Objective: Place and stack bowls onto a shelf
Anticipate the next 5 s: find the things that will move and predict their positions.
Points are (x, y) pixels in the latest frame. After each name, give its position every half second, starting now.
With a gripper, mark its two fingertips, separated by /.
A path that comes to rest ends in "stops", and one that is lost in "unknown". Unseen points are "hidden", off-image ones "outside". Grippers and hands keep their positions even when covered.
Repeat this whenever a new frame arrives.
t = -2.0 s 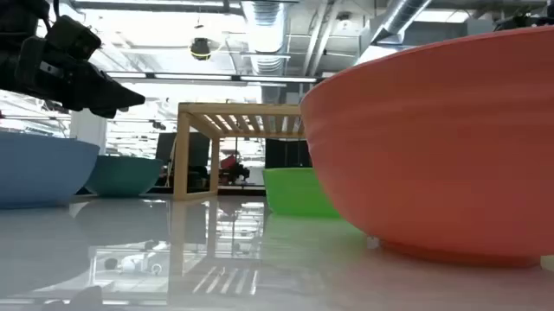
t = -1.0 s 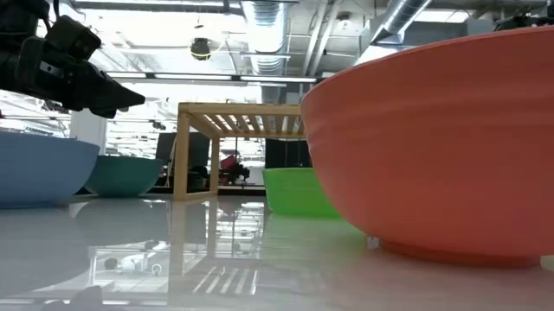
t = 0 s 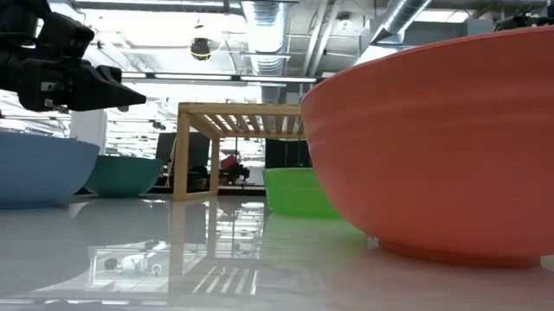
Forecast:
translucent green bowl: (310, 192) (310, 192) (310, 192) (310, 192) (310, 192) (310, 192) (310, 192) (309, 191) (301, 187) (278, 166) (256, 139)
robot's left gripper: (144, 99)/(144, 99) (131, 79)/(131, 79) (128, 98)/(128, 98) (154, 111)/(153, 106) (174, 85)/(174, 81) (184, 107)/(186, 104) (263, 111)/(265, 107) (288, 143)/(294, 140) (275, 186)/(281, 188) (273, 172)/(273, 172) (264, 75)/(264, 75)
robot's right gripper: (428, 96)/(427, 97) (428, 89)/(427, 91) (424, 100)/(425, 103) (417, 149)/(425, 157) (421, 137)/(429, 142) (411, 140)/(418, 144) (418, 150)/(424, 155) (423, 152)/(428, 155) (424, 152)/(429, 156) stops

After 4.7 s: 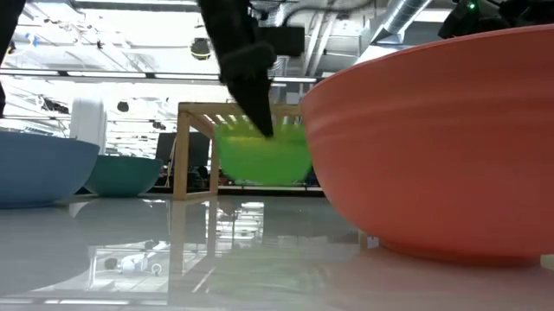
translucent green bowl: (264, 153) (251, 129) (239, 105) (236, 99) stops
robot's left gripper: (269, 133)/(269, 133) (246, 65)/(246, 65) (226, 102)/(226, 102) (219, 104)/(224, 102) (234, 58)/(240, 55) (235, 61)/(238, 57) (213, 47)/(217, 46) (214, 52)/(218, 51) (214, 53)/(218, 52) (215, 52)/(220, 50) (255, 55)/(259, 55)
robot's right gripper: (425, 153)/(430, 157) (426, 155)/(432, 158) (429, 156)/(435, 159) (433, 159)/(440, 161) (450, 181)/(460, 180) (464, 195)/(478, 192) (466, 201)/(479, 198) (448, 183)/(461, 184) (455, 205)/(464, 205) (456, 169)/(457, 169) (420, 99)/(420, 99)

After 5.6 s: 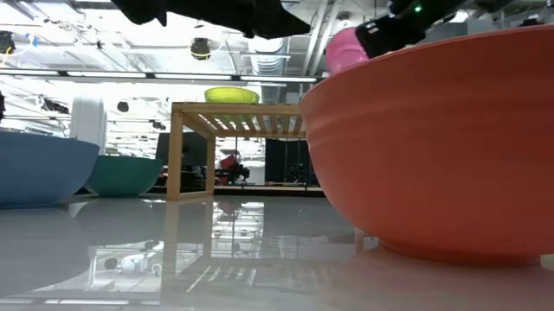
translucent pink bowl: (357, 60) (323, 55) (312, 48) (293, 51) (262, 64) (235, 72) (233, 87) (234, 92) stops
robot's left gripper: (303, 29)/(309, 31) (301, 32)/(308, 35) (293, 36)/(293, 37) (281, 40)/(281, 40) (256, 48)/(256, 48) (228, 76)/(228, 76) (227, 99)/(227, 99) (222, 98)/(226, 94) (236, 53)/(240, 47) (266, 3)/outside (263, 17)/(266, 11)
robot's right gripper: (374, 58)/(375, 57) (335, 46)/(336, 45) (332, 32)/(334, 30) (332, 19)/(350, 9) (383, 51)/(398, 50) (404, 74)/(403, 84) (409, 84)/(405, 96) (401, 101)/(398, 111) (459, 116)/(457, 131) (519, 155)/(523, 155) (534, 192)/(540, 187)

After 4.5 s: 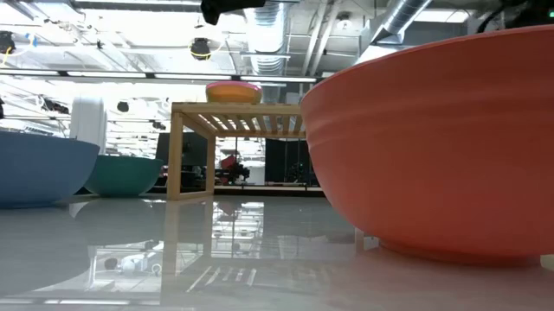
translucent yellow bowl: hidden hidden hidden hidden (358, 65) (335, 53) (311, 52) (294, 49) (279, 47) (252, 58) (234, 78)
robot's left gripper: (266, 3)/outside (263, 17)/(266, 11) (259, 26)/(263, 21) (263, 31)/(266, 25) (275, 32)/(279, 25) (288, 33)/(294, 29) (278, 37)/(286, 36) (271, 42)/(272, 42) (268, 30)/(268, 30) (236, 53)/(236, 53) (223, 84)/(223, 84)
robot's right gripper: (519, 155)/(523, 155) (534, 192)/(540, 187) (537, 207)/(539, 206) (463, 156)/(464, 156) (378, 82)/(378, 82) (355, 58)/(355, 58) (329, 50)/(330, 49) (318, 46)/(321, 46) (322, 5)/(340, 4) (367, 56)/(380, 62) (379, 78)/(387, 86)

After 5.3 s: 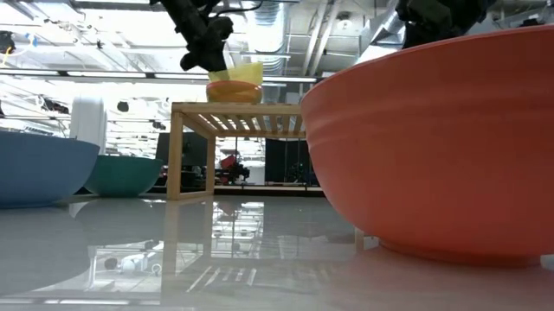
translucent yellow bowl: (235, 78) (235, 89) stops
translucent blue bowl: hidden hidden hidden hidden hidden hidden hidden (396, 37) (347, 61) (332, 77) (328, 91)
robot's left gripper: (227, 80)/(227, 80) (217, 79)/(221, 76) (239, 64)/(243, 61) (272, 22)/(273, 17) (266, 12)/(268, 7) (266, 13)/(268, 8) (263, 20)/(265, 15) (260, 24)/(263, 21) (256, 35)/(258, 33) (253, 41)/(256, 38) (244, 54)/(247, 52)
robot's right gripper: (388, 89)/(395, 97) (394, 94)/(401, 101) (443, 138)/(445, 145) outside outside outside outside (413, 99)/(413, 100) (342, 77)/(342, 77) (341, 114)/(343, 115) (343, 95)/(352, 99)

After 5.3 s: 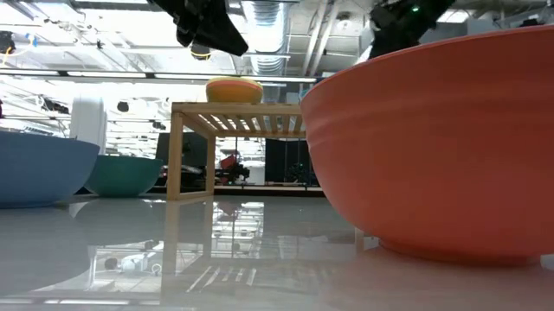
large coral-red bowl: (467, 145) (467, 145) (467, 145) (467, 145) (467, 145) (468, 144) (469, 141) (471, 137) stops
robot's left gripper: (244, 53)/(248, 51) (255, 54)/(258, 50) (256, 52)/(259, 47) (254, 55)/(256, 53) (246, 53)/(249, 50) (176, 73)/(178, 70) (201, 79)/(200, 77) (206, 83)/(206, 82) (211, 79)/(212, 77) (219, 74)/(221, 72) (219, 76)/(221, 74)
robot's right gripper: (361, 81)/(369, 88) (392, 95)/(398, 104) (404, 95)/(405, 109) (391, 138)/(392, 151) (395, 169)/(391, 180) (399, 166)/(397, 170) (402, 138)/(398, 157) (409, 198)/(406, 206) (356, 103)/(359, 109) (352, 92)/(360, 96) (341, 119)/(346, 122)

